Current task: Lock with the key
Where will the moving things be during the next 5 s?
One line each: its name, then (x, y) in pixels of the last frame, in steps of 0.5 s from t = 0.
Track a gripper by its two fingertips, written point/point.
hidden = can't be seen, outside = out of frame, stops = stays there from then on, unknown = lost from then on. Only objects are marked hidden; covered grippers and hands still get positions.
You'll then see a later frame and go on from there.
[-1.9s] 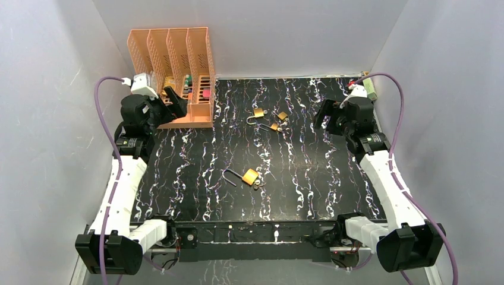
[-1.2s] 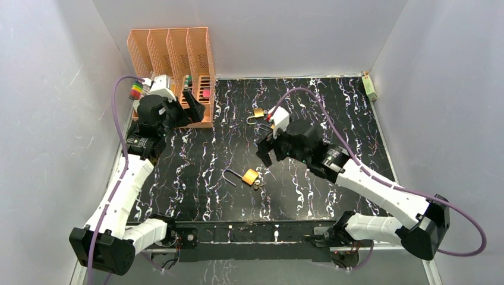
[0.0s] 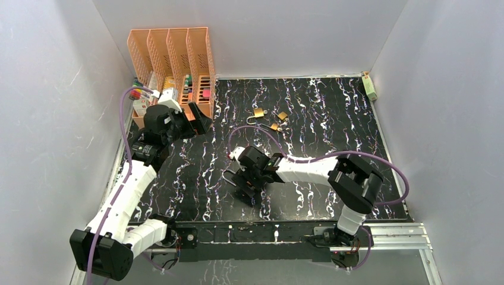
large brass padlock: (243, 179) (242, 184) (243, 176) (244, 173) (245, 171) (247, 168) (249, 165) (251, 161) (247, 153) stops
small key with ring: hidden hidden (259, 175) (259, 173) (260, 173) (261, 173) (262, 172) (263, 171) (261, 164) stops
robot's left gripper: (191, 124)/(212, 119) (191, 124)/(212, 121) (192, 126)/(214, 123) (194, 126)/(215, 125) (199, 126)/(220, 125) (201, 126)/(221, 125) (201, 124)/(221, 123) (203, 113)/(221, 115) (224, 126)/(227, 138) (226, 137)/(225, 146) (229, 141)/(228, 147)
robot's right gripper: (247, 191)/(259, 176) (242, 186)/(254, 169) (245, 176)/(255, 159) (236, 169)/(247, 153) (243, 171)/(253, 155) (247, 180)/(255, 164) (251, 173)/(257, 163) (255, 162)/(262, 154) (252, 160)/(252, 156) (255, 156)/(252, 152) (252, 153)/(250, 149)

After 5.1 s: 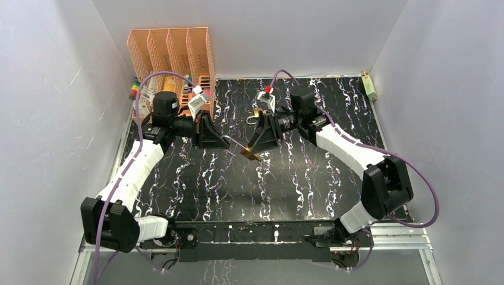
large brass padlock: (244, 150) (244, 135) (245, 125) (244, 120) (246, 122) (293, 147) (300, 128) stops
robot's left gripper: (230, 145)/(230, 146) (231, 129)/(230, 130) (230, 118)/(230, 120) (230, 116)/(229, 117) (230, 107)/(229, 128) (228, 114)/(229, 135) (229, 125)/(232, 138) (228, 123)/(234, 133) (223, 125)/(232, 132) stops
robot's right gripper: (251, 150)/(248, 145) (254, 144)/(256, 130) (253, 128)/(256, 114) (247, 128)/(247, 125) (248, 121)/(248, 119) (260, 108)/(260, 106) (279, 139)/(281, 139) (270, 146)/(273, 146) (251, 151)/(255, 150) (263, 117)/(282, 118) (296, 121)/(314, 125)

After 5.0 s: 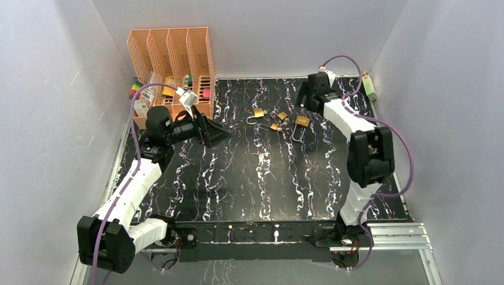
large brass padlock: (301, 126) (301, 126) (301, 126) (302, 126) (296, 121) (275, 113) (267, 106) (266, 104) (266, 102) (265, 103) (257, 112)
robot's left gripper: (223, 126)/(232, 134) (222, 127)/(232, 135) (221, 130)/(231, 138) (221, 131)/(231, 139) (237, 139)/(249, 151) (256, 129)/(268, 146) (258, 126)/(267, 141) (263, 123)/(269, 134) (270, 126)/(271, 127) (263, 120)/(263, 122) (246, 111)/(246, 113)
robot's right gripper: (300, 105)/(319, 110) (295, 121)/(312, 125) (296, 123)/(311, 126) (298, 121)/(309, 125) (289, 108)/(300, 114) (265, 110)/(277, 116) (262, 100)/(273, 106) (261, 101)/(272, 107) (263, 99)/(274, 105) (261, 94)/(274, 97) (279, 98)/(295, 87)

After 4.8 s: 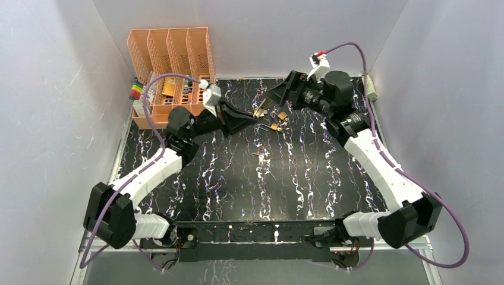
large brass padlock: (262, 106) (250, 120) (242, 130) (243, 128) (243, 125) (246, 130) (248, 136) (251, 142) (254, 146) (255, 144) (255, 131)
robot's left gripper: (257, 117)/(258, 119) (245, 112)/(245, 113) (244, 107)/(244, 108) (245, 106)/(245, 107) (245, 101)/(245, 103) (245, 104)/(245, 106) (230, 83)/(236, 104) (236, 111)/(237, 126) (247, 121)/(245, 137) (254, 133)/(254, 134) (248, 119)/(249, 120)
robot's right gripper: (265, 92)/(281, 94) (277, 106)/(290, 92) (276, 128)/(283, 112) (257, 147)/(265, 131) (246, 139)/(250, 120) (235, 132)/(234, 130) (240, 134)/(240, 131) (253, 151)/(253, 149) (251, 152)/(251, 150) (251, 152)/(251, 149) (266, 129)/(279, 109)

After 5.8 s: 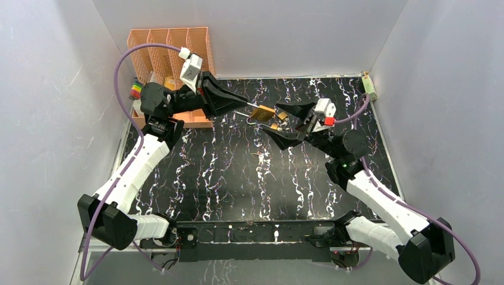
robot's left gripper: (247, 99)/(247, 101) (247, 99)/(247, 100) (247, 100)/(247, 102) (247, 100)/(247, 102) (246, 96)/(246, 105) (233, 103)/(225, 130) (241, 119)/(233, 134) (242, 122)/(239, 127) (245, 125)/(244, 127) stops
robot's right gripper: (263, 127)/(275, 104) (251, 121)/(253, 109) (247, 122)/(247, 108) (247, 116)/(247, 109) (245, 111)/(245, 107) (262, 119)/(261, 116) (262, 117)/(260, 115) (258, 117)/(255, 114) stops

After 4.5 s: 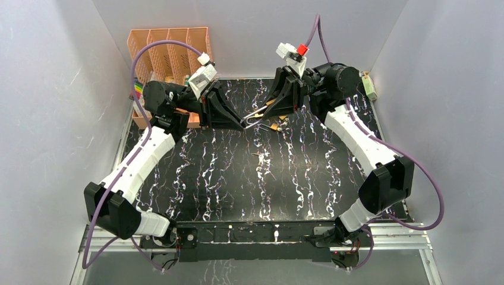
large brass padlock: (263, 111) (262, 111) (262, 111) (263, 110) (264, 109) (259, 106) (251, 100) (246, 118) (242, 137) (236, 144) (235, 144)
robot's left gripper: (247, 126)/(246, 128) (248, 127)/(247, 128) (249, 126)/(247, 128) (253, 125)/(252, 127) (254, 124)/(253, 126) (242, 117)/(241, 119) (236, 90)/(236, 92) (238, 99)/(239, 100) (244, 131)/(245, 132) (234, 133)/(236, 133) (236, 138)/(238, 138)
robot's right gripper: (259, 116)/(257, 113) (258, 117)/(256, 113) (256, 118)/(253, 114) (253, 119)/(251, 115) (253, 119)/(250, 115) (246, 117)/(244, 113) (239, 102)/(241, 97) (257, 96)/(276, 80) (266, 111)/(286, 101) (267, 125)/(288, 117) (260, 125)/(278, 118)

